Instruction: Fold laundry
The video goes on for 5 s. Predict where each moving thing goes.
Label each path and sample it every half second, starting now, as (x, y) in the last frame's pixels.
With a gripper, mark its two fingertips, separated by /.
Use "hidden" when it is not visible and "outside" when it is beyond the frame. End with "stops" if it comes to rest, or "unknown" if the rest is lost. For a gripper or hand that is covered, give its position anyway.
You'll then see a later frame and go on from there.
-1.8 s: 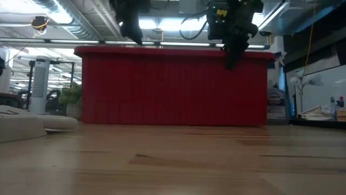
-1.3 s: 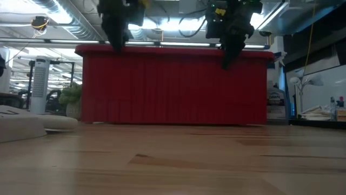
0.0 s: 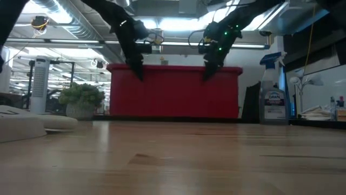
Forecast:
robot's left gripper: (142, 82)/(143, 82) (147, 79)/(150, 80) (147, 75)/(151, 75) (146, 76)/(151, 77) (144, 81)/(148, 80) (146, 74)/(150, 72) (142, 55)/(145, 50) (134, 0)/outside outside outside outside
robot's right gripper: (204, 79)/(206, 79) (199, 77)/(206, 78) (195, 68)/(202, 71) (200, 73)/(207, 74) (202, 73)/(209, 76) (200, 71)/(207, 75) (195, 46)/(199, 54) outside/(205, 0) outside outside outside

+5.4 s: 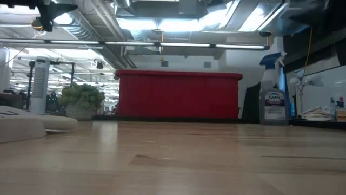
robot's left gripper: (79, 7)/outside (85, 19)/(81, 4) (96, 46)/(93, 32) (96, 60)/(95, 46) stops
robot's right gripper: outside/(291, 14) (267, 41)/(266, 57) (267, 48)/(266, 63) stops

